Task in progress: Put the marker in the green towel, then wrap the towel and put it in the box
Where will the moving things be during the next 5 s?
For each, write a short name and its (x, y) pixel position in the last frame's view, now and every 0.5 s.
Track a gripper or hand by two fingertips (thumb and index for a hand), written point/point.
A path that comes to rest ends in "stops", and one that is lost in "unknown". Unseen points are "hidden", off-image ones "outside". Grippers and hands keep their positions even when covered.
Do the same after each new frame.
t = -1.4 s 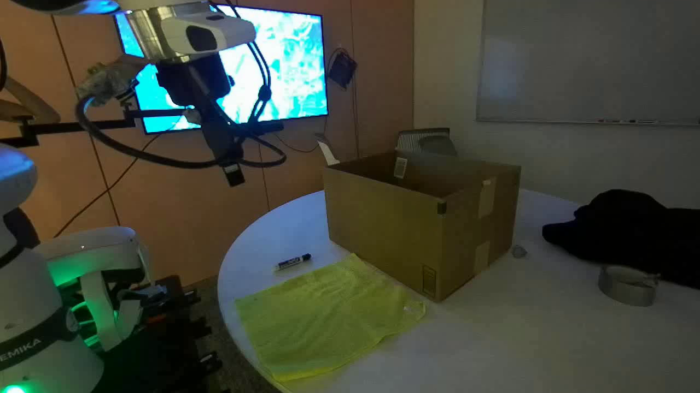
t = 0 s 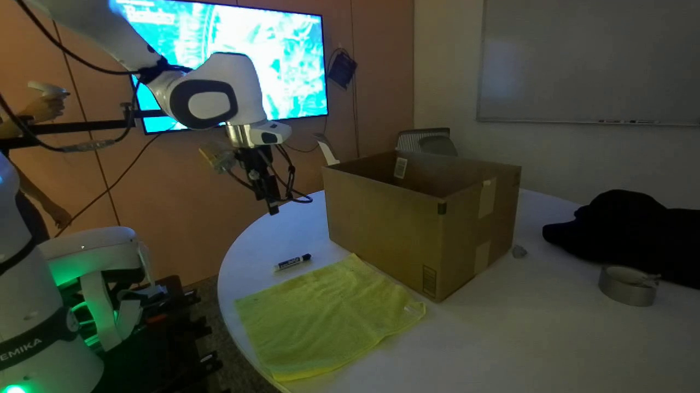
black and white marker: (292, 262) (292, 262) (292, 262) (292, 262) (292, 262) (291, 261) (292, 257) (299, 257) (317, 278) (327, 300) (328, 304)
human hand on the left: (56, 98)/(65, 105) (65, 113)/(73, 119) (75, 127)/(81, 133) (80, 137)/(85, 144) (75, 134)/(81, 141) (66, 124)/(72, 133) outside outside (38, 135)/(44, 142) (37, 142)/(43, 150) outside
gripper: (275, 213)/(262, 200) (275, 236)/(262, 223) (282, 252)/(267, 240) (292, 263)/(276, 251) (297, 270)/(282, 259) (293, 266)/(286, 261) (288, 263)/(285, 260) (298, 258)/(294, 256) (317, 283)/(313, 280) (328, 308)/(324, 305) (332, 309)/(325, 303)

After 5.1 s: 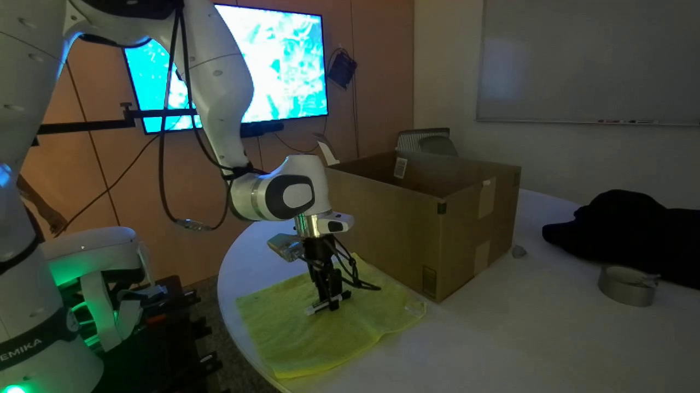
gripper: (334, 308)/(325, 301) (331, 290)/(314, 279) (304, 282)/(289, 271) (296, 293)/(281, 280) (294, 293)/(284, 284) (291, 288)/(289, 286) (291, 281)/(289, 280) (304, 282)/(303, 280) (311, 313)/(312, 309) (309, 329)/(312, 309) (305, 304)/(307, 277)

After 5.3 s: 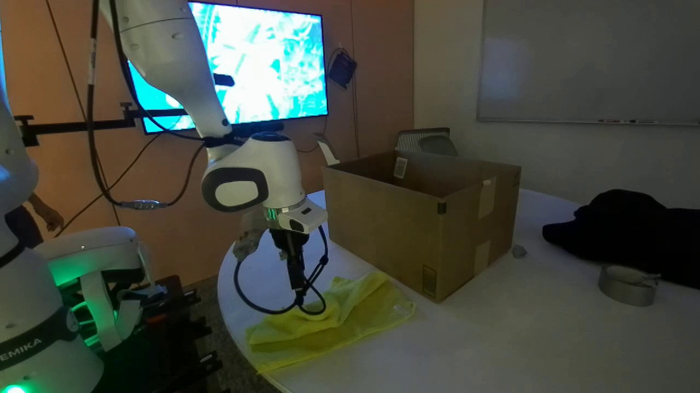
yellow-green towel: (328, 321) (328, 321) (328, 321) (328, 321) (327, 320) (324, 317) (320, 310) (332, 261) (346, 205) (360, 153) (372, 162)
human hand on the left: outside outside outside outside outside outside outside outside outside (124, 31)/(138, 42) (150, 56)/(161, 64)
human hand on the right: (63, 222)/(57, 231) (63, 220)/(56, 230) (62, 219)/(56, 229) (62, 220)/(55, 230) (61, 221)/(54, 232) (60, 224)/(53, 235) (60, 231)/(52, 240) (80, 226)/(72, 235) (104, 219)/(96, 229) (126, 213)/(118, 223) (127, 211)/(119, 222)
gripper: (302, 295)/(300, 270) (313, 315)/(307, 291) (321, 326)/(312, 303) (325, 329)/(315, 307) (323, 332)/(317, 317) (318, 328)/(317, 326) (323, 308)/(323, 308) (345, 250)/(345, 250) (352, 179)/(352, 179) (372, 149)/(372, 149) (382, 154)/(382, 154)

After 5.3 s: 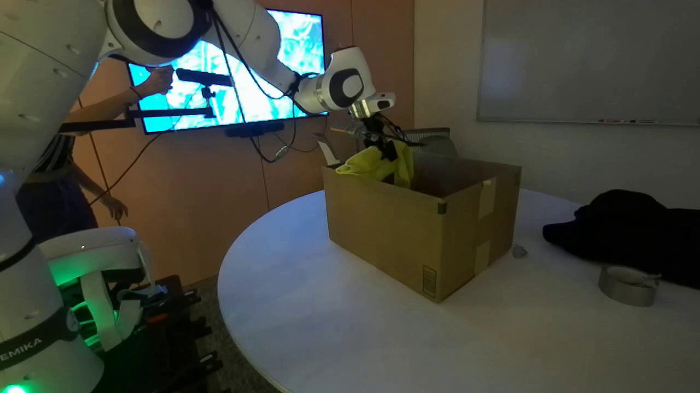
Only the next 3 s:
yellow-green towel: (378, 167) (395, 185) hidden hidden hidden hidden hidden
human hand on the right: (128, 211)/(119, 222) (131, 213)/(120, 223) (135, 215)/(123, 224) (132, 219)/(122, 227) (105, 225)/(96, 231) (67, 232)/(58, 240) (58, 235)/(49, 242)
gripper: (386, 166)/(386, 166) (397, 184)/(395, 184) (399, 177)/(388, 175) (400, 162)/(381, 159) (395, 160)/(373, 155) (367, 184)/(344, 174) (308, 235)/(284, 214)

